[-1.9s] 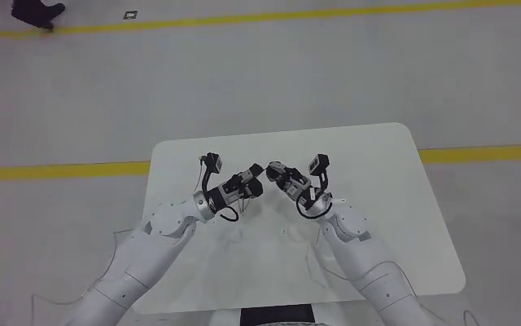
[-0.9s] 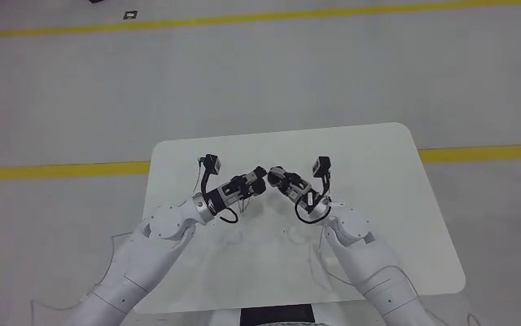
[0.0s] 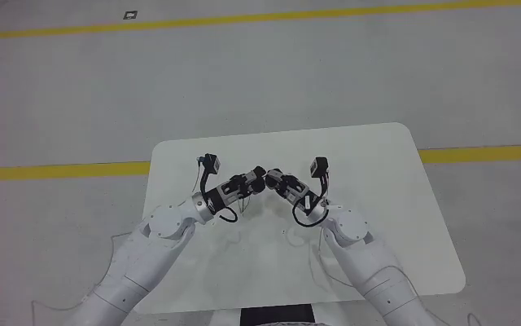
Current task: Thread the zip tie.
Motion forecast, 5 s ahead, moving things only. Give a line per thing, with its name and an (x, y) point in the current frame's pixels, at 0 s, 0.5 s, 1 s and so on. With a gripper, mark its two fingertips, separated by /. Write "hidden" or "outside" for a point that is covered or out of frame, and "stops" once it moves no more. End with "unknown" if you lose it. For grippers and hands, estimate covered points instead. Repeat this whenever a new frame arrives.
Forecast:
black zip tie: (257, 179) (256, 179) (256, 179) (253, 181) (246, 184) (237, 192) (233, 200) (234, 207) (236, 204) stops
robot's left gripper: (262, 179)/(262, 170) (263, 178)/(263, 170) (264, 174)/(264, 174) (261, 176)/(261, 176) (259, 179)/(259, 179) (237, 192)/(237, 192) (241, 204)/(241, 204) (241, 207)/(241, 207) (243, 205)/(243, 205) (244, 201)/(244, 200) (244, 201)/(244, 200)
robot's right gripper: (267, 171)/(267, 172) (267, 172)/(267, 172) (267, 171)/(267, 171) (279, 161)/(270, 177) (285, 159)/(271, 184) (274, 175)/(263, 206) (275, 180)/(261, 213) (274, 175)/(261, 206) (271, 177)/(257, 206) (265, 186)/(255, 208) (254, 197)/(252, 205)

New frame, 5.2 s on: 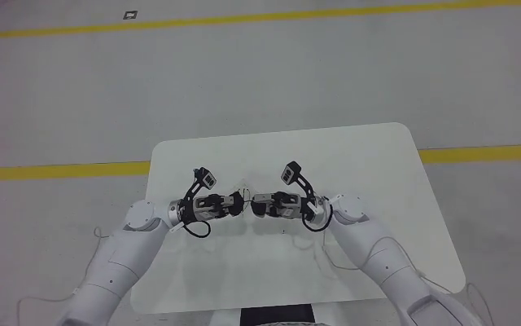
robot's left gripper: (244, 201)/(244, 200) (244, 201)/(244, 200) (245, 203)/(242, 198) (245, 212)/(232, 190) (247, 216)/(235, 194) (247, 214)/(235, 192) (249, 209)/(245, 199) (250, 207)/(248, 201) (250, 206)/(249, 204) (250, 206)/(250, 206) (246, 209)/(246, 209)
robot's right gripper: (253, 197)/(251, 204) (252, 200)/(251, 200) (253, 197)/(253, 197) (254, 193)/(253, 194) (252, 193)/(251, 194) (251, 198)/(251, 198) (252, 202)/(252, 202) (251, 206)/(251, 207) (250, 207)/(250, 207) (250, 207)/(250, 208) (265, 189)/(260, 207)

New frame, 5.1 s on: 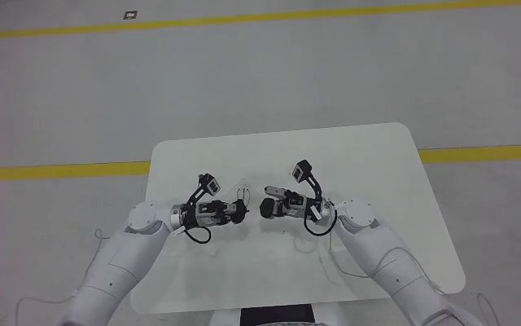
black zip tie: (232, 211) (201, 200) (184, 196) (180, 195) stops
robot's left gripper: (246, 209)/(246, 209) (221, 193)/(220, 193) (193, 190)/(193, 190) stops
robot's right gripper: (267, 188)/(261, 208) (268, 188)/(261, 209) (268, 188)/(261, 209) (233, 187)/(253, 199) (223, 196)/(255, 199) (214, 199)/(252, 192) (213, 203)/(251, 194) (213, 201)/(252, 194) (216, 202)/(255, 193) (222, 199)/(261, 191) (232, 195)/(252, 191)

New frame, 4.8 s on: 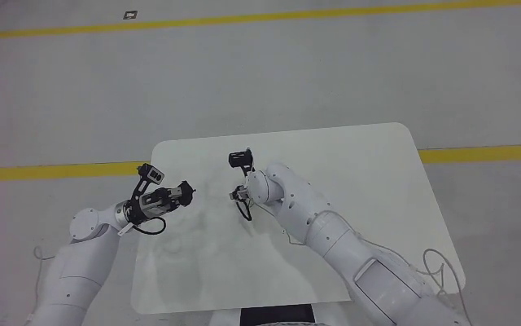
robot's right gripper: (228, 197)/(257, 191) (238, 196)/(251, 193) (240, 198)/(247, 196) (241, 199)/(247, 197) (241, 198)/(248, 197) (241, 198)/(246, 197) (243, 196)/(247, 195) (243, 198)/(249, 196) (246, 196)/(247, 195) (244, 191)/(244, 191) (244, 191)/(244, 191)

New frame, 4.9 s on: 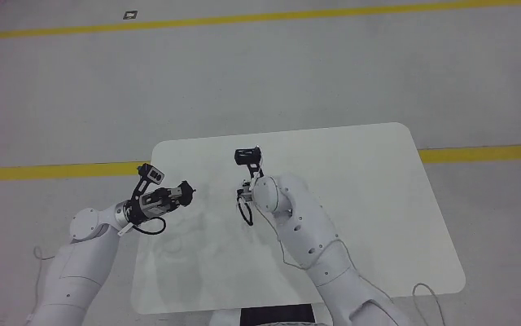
black zip tie: (180, 195) (180, 195) (190, 192) (197, 191) (202, 191) stops
black zip tie: (243, 194) (240, 187) (236, 172) (233, 162) (231, 163) (226, 167) (224, 169) (222, 169) stops
robot's left gripper: (193, 189)/(192, 189) (193, 189)/(192, 189) (202, 188)/(201, 188) (208, 182)/(208, 182) (215, 184)/(215, 184) stops
robot's right gripper: (244, 192)/(244, 192) (239, 184)/(239, 184) (234, 163)/(234, 163) (230, 161)/(231, 161) (230, 160)/(230, 160) (226, 165)/(227, 165) (224, 167)/(224, 166) stops

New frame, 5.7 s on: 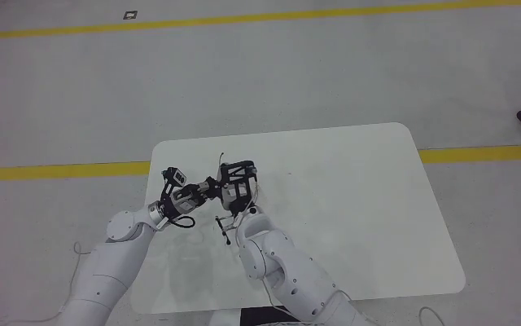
black zip tie: (205, 190) (205, 190) (205, 190) (205, 190) (205, 190) (205, 190) (205, 190) (196, 186) (190, 184) stops
black zip tie: (219, 170) (219, 172) (219, 174) (219, 176) (220, 177) (221, 179) (221, 180) (210, 174) (203, 170) stops
robot's left gripper: (218, 182)/(218, 182) (218, 182)/(218, 182) (218, 182)/(218, 182) (218, 182)/(218, 182) (218, 182)/(218, 182) (218, 182)/(218, 182) (218, 182)/(218, 182) (211, 176)/(211, 176) (204, 180)/(203, 180) (203, 176)/(202, 175) (203, 176)/(203, 175)
robot's right gripper: (219, 167)/(220, 167) (220, 171)/(220, 171) (224, 170)/(224, 170) (219, 174)/(220, 174) (221, 175)/(221, 175) (220, 177)/(220, 177) (210, 182)/(244, 176) (210, 183)/(252, 179) (209, 192)/(224, 205) (214, 184)/(220, 207) (221, 173)/(215, 206)

